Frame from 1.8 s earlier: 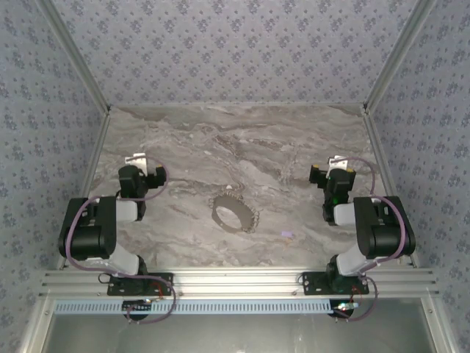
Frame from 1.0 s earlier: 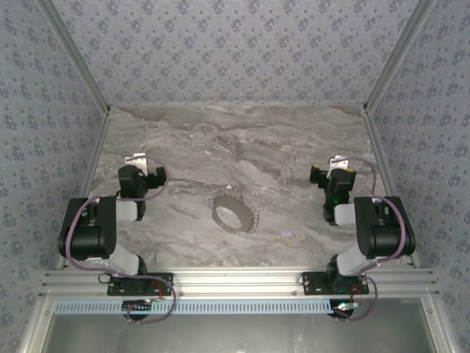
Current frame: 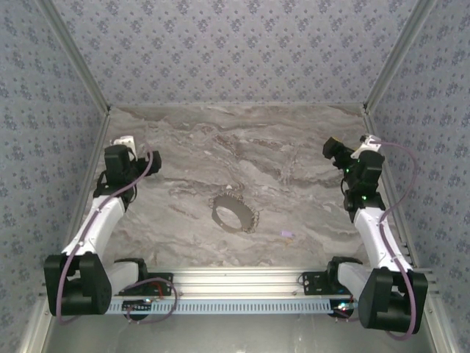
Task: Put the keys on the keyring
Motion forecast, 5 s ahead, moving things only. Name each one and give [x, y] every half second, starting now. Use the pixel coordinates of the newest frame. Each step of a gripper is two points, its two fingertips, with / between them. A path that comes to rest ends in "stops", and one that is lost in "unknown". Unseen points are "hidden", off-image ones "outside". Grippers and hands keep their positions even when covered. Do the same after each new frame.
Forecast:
robot's left gripper: [128, 159]/[154, 154] [139, 170]/[163, 161] [169, 181]/[192, 174] [176, 184]/[199, 177] stops
robot's right gripper: [332, 139]/[353, 149] [266, 185]/[277, 188] [257, 217]/[263, 218] [256, 218]/[262, 219] [252, 210]/[257, 211] [247, 197]/[256, 197] [238, 217]/[247, 215] [237, 226]/[245, 225] [240, 222]/[247, 221] [235, 213]/[243, 213] [238, 214]/[246, 213]

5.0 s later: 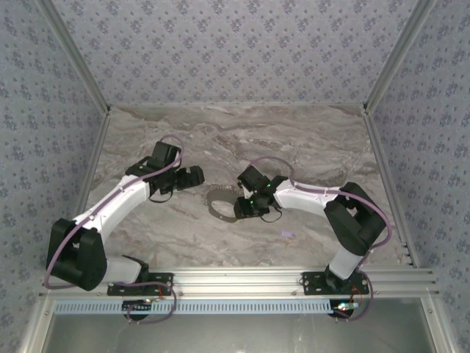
metal plate with keyrings: [230, 205] [230, 205] [230, 205] [230, 205] [230, 205] [230, 205] [230, 205] [231, 204] [222, 191] [228, 166] [227, 134]
robot's left gripper: [176, 185]/[199, 178] [176, 185]/[199, 178] [174, 185]/[197, 177] [172, 185]/[195, 177] [171, 186]/[195, 179] [170, 187]/[193, 179] [169, 186]/[192, 178] [169, 187]/[192, 179] [172, 173]/[194, 165] [185, 138]/[203, 130] [202, 107]/[211, 103]
robot's right gripper: [238, 214]/[246, 213] [240, 218]/[247, 216] [237, 213]/[244, 211] [239, 219]/[245, 216] [238, 218]/[244, 216] [239, 220]/[245, 217] [240, 218]/[246, 216] [243, 217]/[244, 217] [240, 195]/[240, 195] [239, 152]/[239, 152] [246, 103]/[246, 103]

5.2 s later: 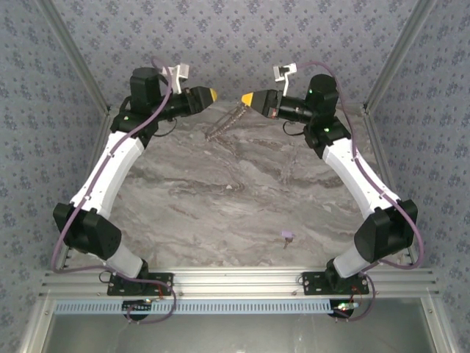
metal plate with keyrings: [226, 121] [230, 131] [235, 140] [235, 144] [233, 146] [232, 146] [235, 143] [239, 139] stops
robot's left gripper: [209, 98]/[216, 95] [230, 109]/[235, 108] [231, 111]/[236, 110] [233, 116]/[238, 115] [238, 119]/[240, 118] [239, 120]/[239, 120] [236, 115]/[236, 115] [236, 109]/[236, 109] stops
robot's right gripper: [243, 98]/[244, 98] [245, 104]/[245, 104] [241, 110]/[242, 110] [241, 111]/[241, 111] [240, 113]/[240, 114] [249, 110]/[250, 112] [251, 114]/[251, 116] [243, 113]/[244, 115] [247, 106]/[248, 108] [244, 100]/[244, 102] [241, 102]/[242, 104]

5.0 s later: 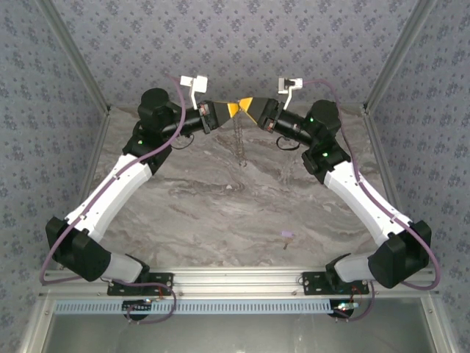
metal plate with keyrings: [239, 135] [239, 132] [234, 132] [235, 132] [236, 133] [237, 133] [236, 134] [240, 120] [240, 112] [233, 116] [236, 118]
robot's left gripper: [237, 107]/[237, 107] [237, 104]/[237, 104] [235, 102]/[235, 102] [235, 102]/[235, 102] [235, 103]/[235, 103] [235, 103]/[235, 103] [234, 101]/[234, 101] [217, 87]/[223, 86] [225, 82]/[227, 82] [232, 83]/[232, 83] [232, 83]/[232, 83]
robot's right gripper: [241, 102]/[242, 104] [243, 105]/[244, 107] [249, 104]/[250, 107] [241, 103]/[242, 106] [240, 101]/[241, 104] [239, 101]/[240, 104] [237, 103]/[237, 103] [243, 94]/[243, 95] [244, 80]/[244, 80] [240, 81]/[240, 81] [239, 82]/[239, 82]

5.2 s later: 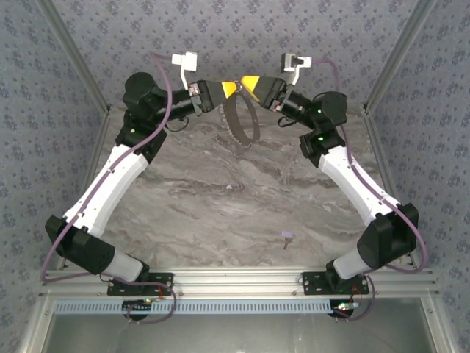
metal plate with keyrings: [240, 115] [241, 121] [242, 127] [236, 128] [240, 120] [249, 108] [247, 109] [245, 109] [243, 109] [241, 111] [238, 121]
robot's left gripper: [234, 86]/[234, 86] [232, 91]/[232, 91] [234, 95]/[234, 95] [235, 97]/[235, 97] [235, 93]/[236, 95] [217, 72]/[221, 72] [234, 73]/[236, 73] [237, 73]/[239, 74] [239, 74]/[239, 74] [238, 73]/[239, 73] [237, 78]/[237, 78]
robot's right gripper: [245, 79]/[244, 79] [260, 79]/[260, 81] [249, 87]/[249, 87] [241, 93]/[240, 93] [241, 92]/[241, 92] [252, 71]/[252, 71] [248, 68]/[248, 68] [245, 70]/[245, 70] [243, 71]/[243, 71] [243, 71]/[242, 71] [254, 72]/[252, 73]

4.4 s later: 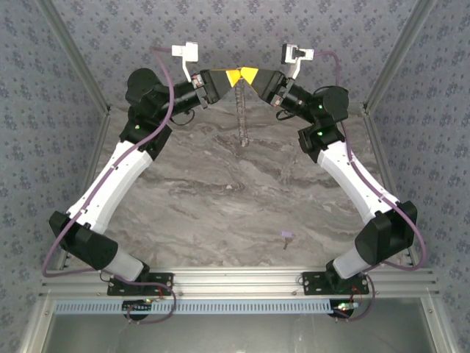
metal plate with keyrings: [242, 110] [238, 119] [235, 128] [232, 138] [233, 142] [234, 146] stops
robot's left gripper: [238, 73]/[239, 73] [238, 75]/[238, 75] [225, 91]/[225, 91] [221, 111]/[221, 111] [224, 121]/[224, 121] [226, 124]/[226, 124] [228, 125]/[228, 125] stops
robot's right gripper: [243, 71]/[242, 71] [246, 71]/[244, 71] [279, 93]/[280, 98] [283, 180]/[293, 187] [296, 232]/[305, 237] [292, 234]/[299, 238] [289, 233]/[294, 236] [291, 235]/[295, 237] [291, 235]/[295, 237] [291, 234]/[294, 236] [289, 230]/[291, 232]

